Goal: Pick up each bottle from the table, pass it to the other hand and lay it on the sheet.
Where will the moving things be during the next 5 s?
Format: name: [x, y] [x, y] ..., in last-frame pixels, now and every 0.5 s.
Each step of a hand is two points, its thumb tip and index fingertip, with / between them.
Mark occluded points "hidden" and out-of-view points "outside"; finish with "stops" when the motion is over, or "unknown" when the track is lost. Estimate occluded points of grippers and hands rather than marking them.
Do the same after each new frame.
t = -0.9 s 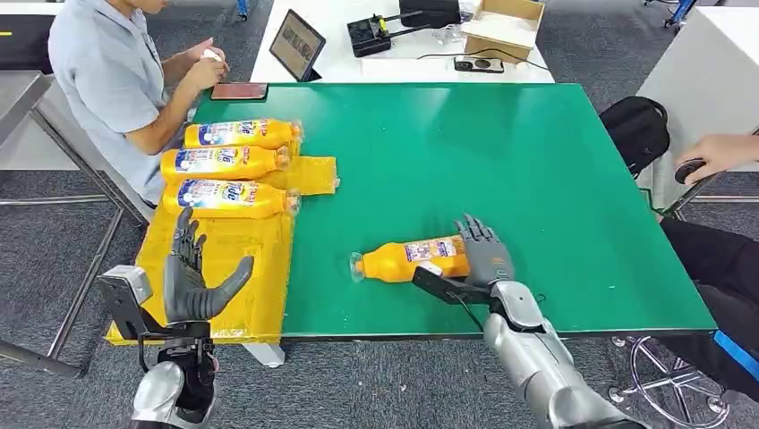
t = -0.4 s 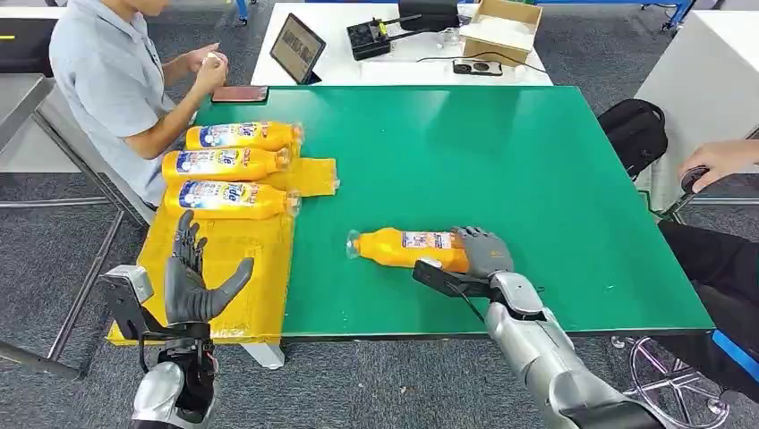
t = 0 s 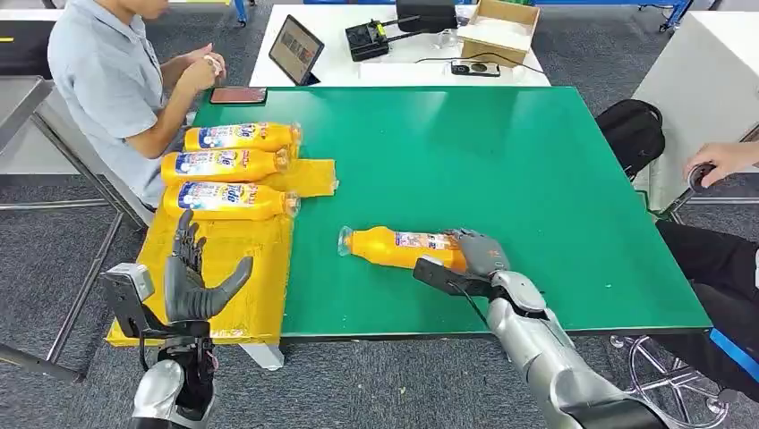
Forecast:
orange detergent bottle: [410, 250] [378, 270] [396, 259] [334, 289] [291, 309] [286, 310] [283, 302] [270, 274] [254, 240] [243, 219] [257, 232]
left robot hand: [249, 258]/[190, 211] [276, 292]/[219, 232] [335, 344]/[293, 267] [355, 349]/[318, 267] [349, 340]/[313, 255] [331, 326]/[307, 257] [318, 312]/[298, 262] [304, 293]/[258, 254] [291, 261]/[244, 223] [281, 235]/[261, 191] [283, 255]/[277, 201]
right robot hand: [441, 269]/[445, 232] [416, 301]/[417, 255] [424, 298]/[442, 242] [379, 329]/[388, 264] [342, 353]/[347, 283] [322, 361]/[335, 292] [312, 380]/[334, 298] [327, 392]/[340, 301] [335, 387]/[342, 296] [330, 378]/[340, 285] [338, 373]/[340, 285]
human hand of person in light shirt on the left: [211, 45]/[223, 62] [216, 45]/[223, 59] [215, 39]/[221, 53] [227, 30]/[237, 47] [271, 20]/[284, 27] [250, 25]/[261, 31] [210, 31]/[219, 41] [196, 46]/[201, 57] [188, 33]/[195, 41] [185, 6]/[198, 9] [192, 18]/[203, 23]
human hand of person in light shirt on the right: [206, 58]/[216, 60] [211, 55]/[221, 57] [209, 49]/[219, 51] [212, 47]/[221, 49] [210, 54]/[219, 56] [209, 50]/[218, 52] [204, 42]/[213, 41] [194, 50]/[204, 51] [190, 53]/[202, 54] [190, 47]/[205, 46] [192, 41]/[205, 38]
human hand of person in black trousers: [703, 185]/[687, 173] [735, 166]/[726, 164] [746, 218]/[737, 216] [754, 252]/[748, 249] [757, 269]/[753, 262] [757, 271]/[755, 260] [752, 257]/[745, 251] [743, 243]/[731, 240] [735, 252]/[716, 252] [732, 266]/[706, 272] [744, 258]/[727, 269]

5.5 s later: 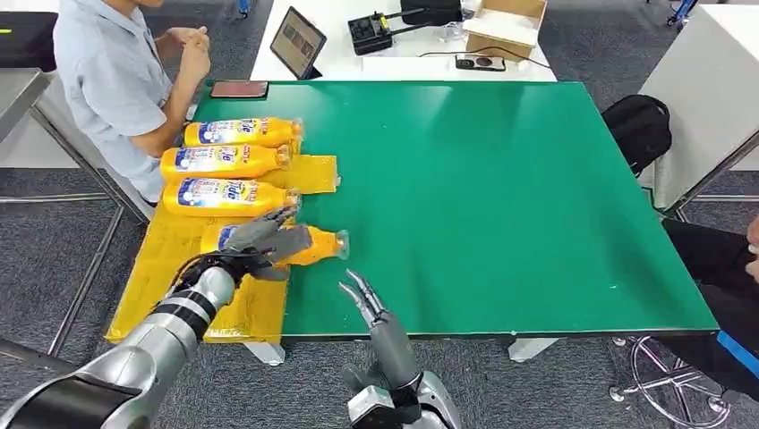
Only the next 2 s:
left robot hand: [285, 275]/[293, 210] [298, 238]/[262, 181] [255, 275]/[185, 233] [230, 300]/[152, 263] [237, 294]/[161, 252]
right robot hand: [346, 367]/[340, 284] [328, 368]/[367, 272] [377, 357]/[445, 283] [444, 334]/[536, 284] [449, 326]/[543, 277]
human hand of person in light shirt on the left: [198, 30]/[208, 38] [264, 15]/[271, 22] [281, 13]/[286, 22] [245, 24]/[253, 30] outside
human hand of person in light shirt on the right: [194, 34]/[205, 30] [210, 67]/[219, 56] [227, 77]/[234, 67] [281, 66]/[286, 59] [317, 65]/[325, 65]

